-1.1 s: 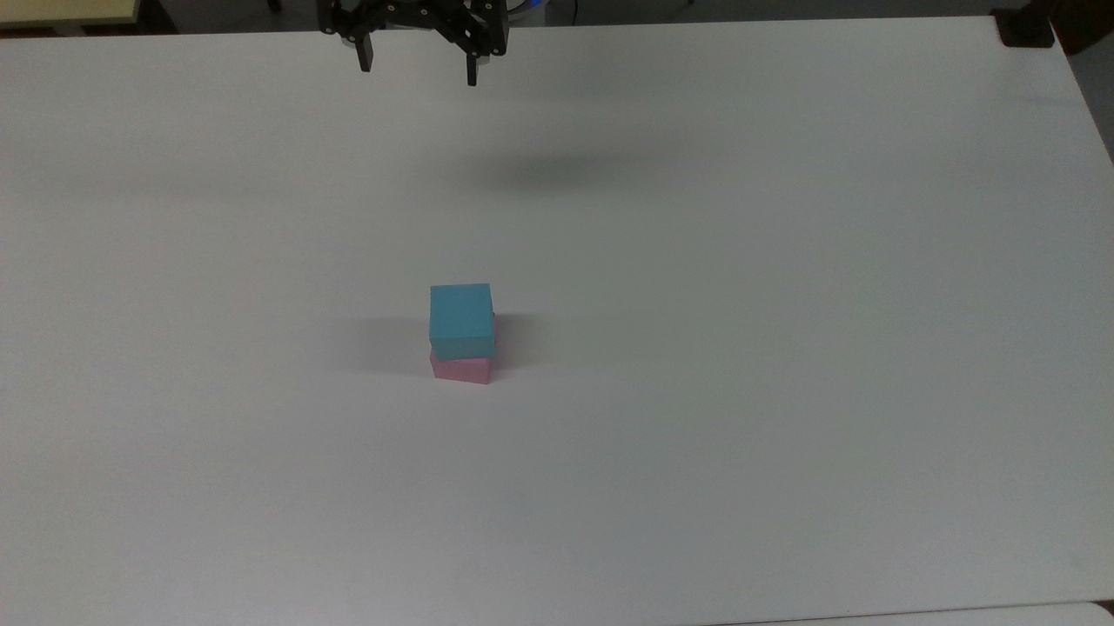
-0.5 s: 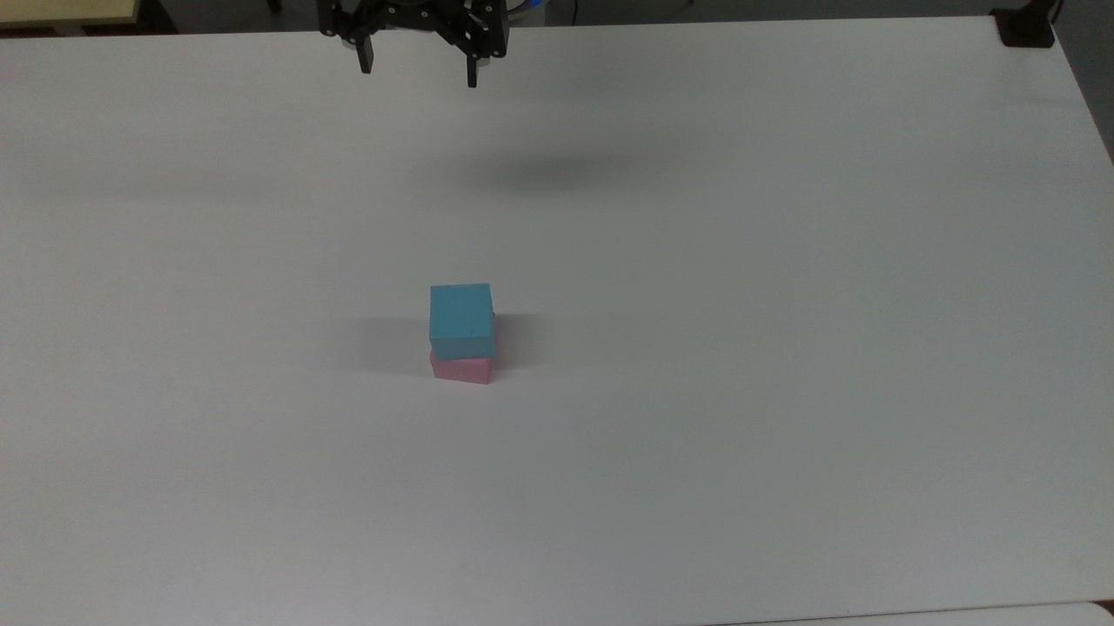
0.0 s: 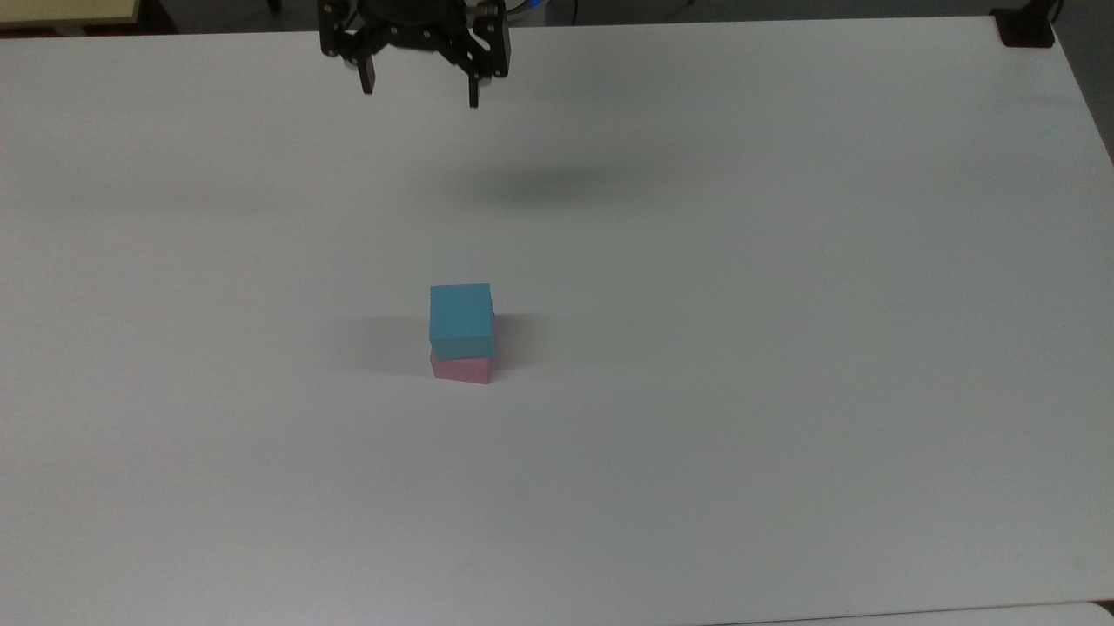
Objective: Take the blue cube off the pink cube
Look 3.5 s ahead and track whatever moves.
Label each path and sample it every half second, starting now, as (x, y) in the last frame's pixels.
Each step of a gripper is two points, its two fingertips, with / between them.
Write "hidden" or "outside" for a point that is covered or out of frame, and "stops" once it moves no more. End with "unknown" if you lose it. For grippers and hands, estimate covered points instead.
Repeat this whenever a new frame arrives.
blue cube: (461, 322) (461, 322) (461, 322) (462, 322) (434, 321) (306, 318) (299, 337) (299, 337)
gripper: (375, 89)/(469, 100) (400, 216)/(489, 222) (423, 278)/(506, 282) (435, 304)/(500, 306) (411, 304)/(465, 306) (284, 302)/(336, 303) (256, 311)/(338, 311) (363, 192)/(453, 199)

